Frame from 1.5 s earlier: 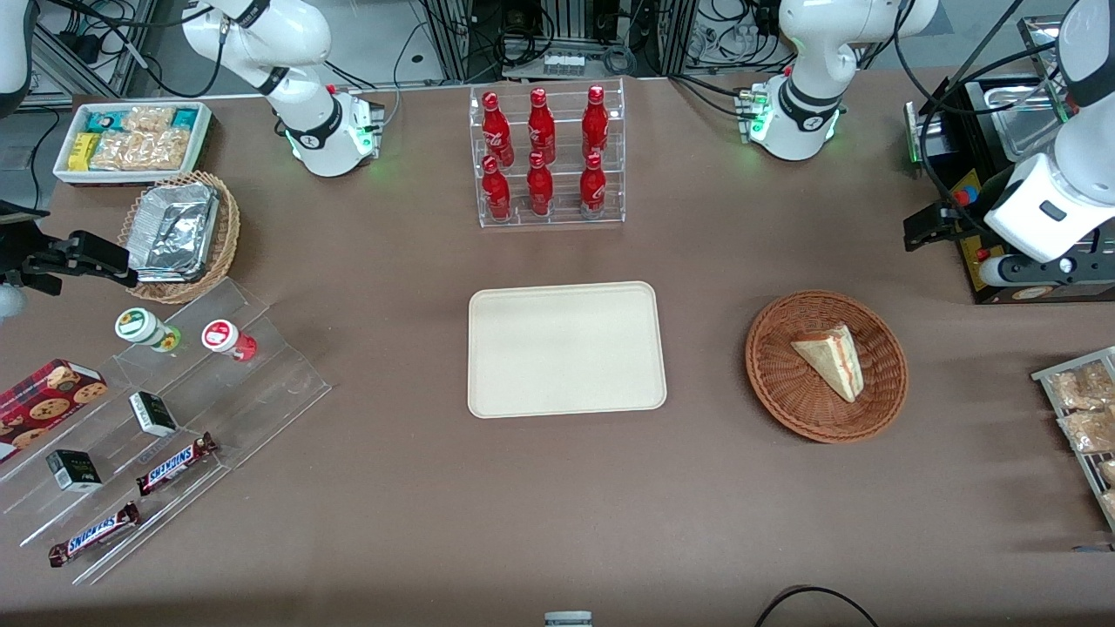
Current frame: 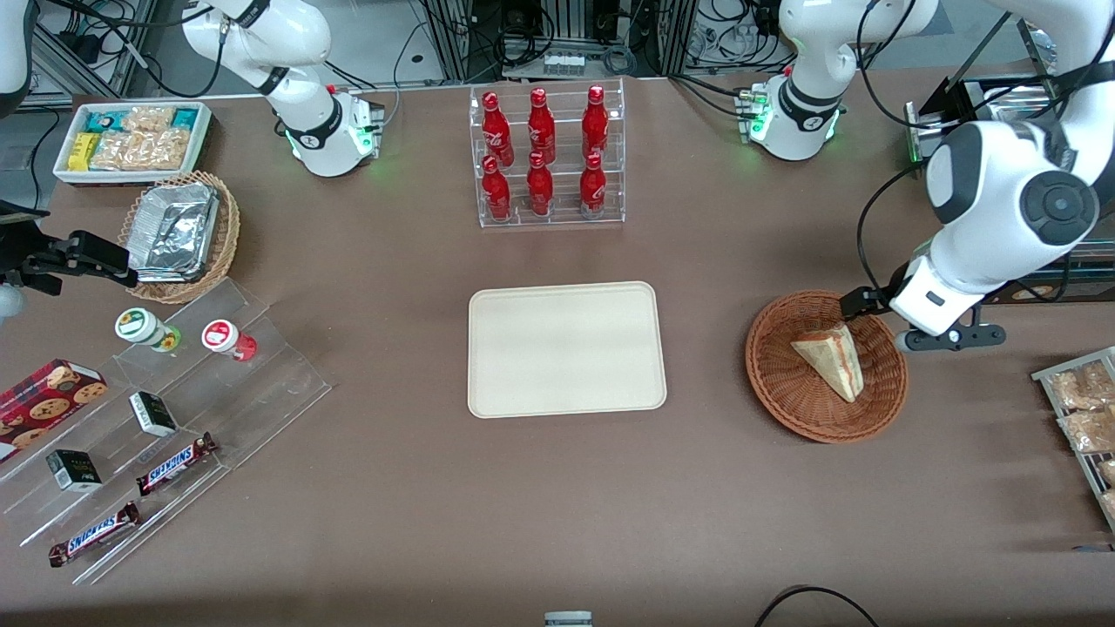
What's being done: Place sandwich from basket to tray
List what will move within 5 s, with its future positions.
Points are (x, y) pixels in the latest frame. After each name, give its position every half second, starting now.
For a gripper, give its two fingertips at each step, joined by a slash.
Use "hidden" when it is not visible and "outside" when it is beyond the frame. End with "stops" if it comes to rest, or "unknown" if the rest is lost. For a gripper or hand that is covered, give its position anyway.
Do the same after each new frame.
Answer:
wrapped triangular sandwich: (833, 359) (833, 359) (833, 359) (833, 359) (833, 359) (833, 359) (834, 358) (819, 354) (744, 350) (669, 345) (607, 342)
gripper: (848, 317)/(903, 312) (837, 333)/(887, 322) (836, 345)/(876, 319) (833, 357)/(866, 327) (825, 359)/(857, 329) (818, 359)/(848, 332) (825, 350)/(836, 340) (826, 340)/(832, 335) (754, 329)/(762, 326) (666, 316)/(674, 315) (597, 318)/(605, 318)

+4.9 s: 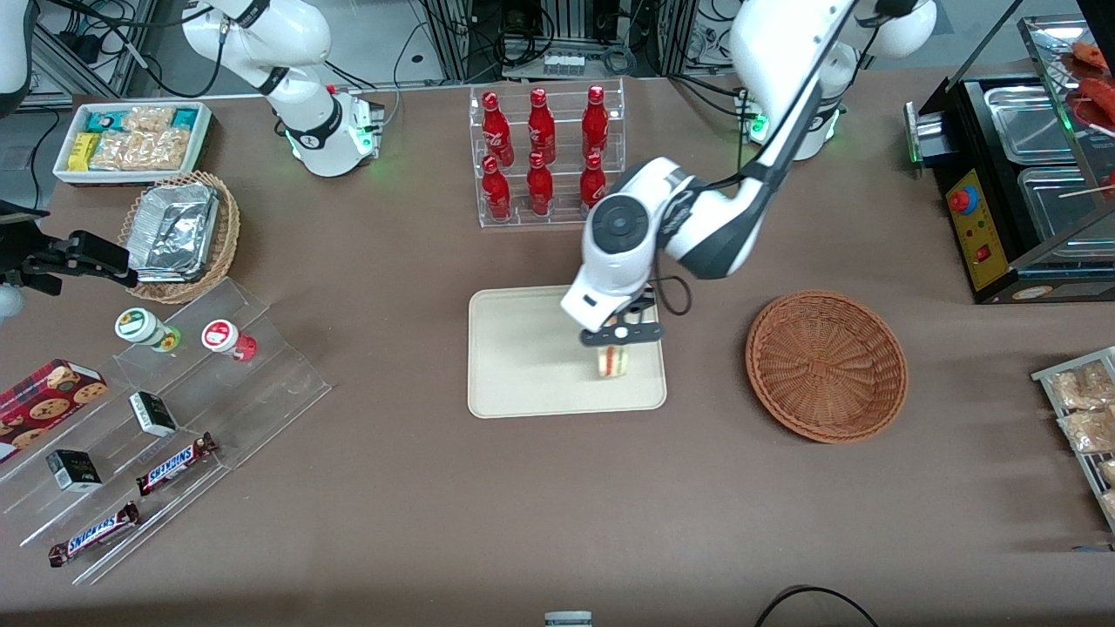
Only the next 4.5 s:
wrapped triangular sandwich: (611, 341) (593, 344) (574, 348) stops
gripper: (610, 317)/(618, 316) (572, 323)/(580, 323) (568, 331)/(575, 330) (561, 328)/(575, 326) (543, 333)/(586, 326) (558, 332)/(608, 324) (639, 335)/(696, 331) (736, 326)/(796, 327) (795, 305)/(858, 307) (825, 279)/(887, 278)

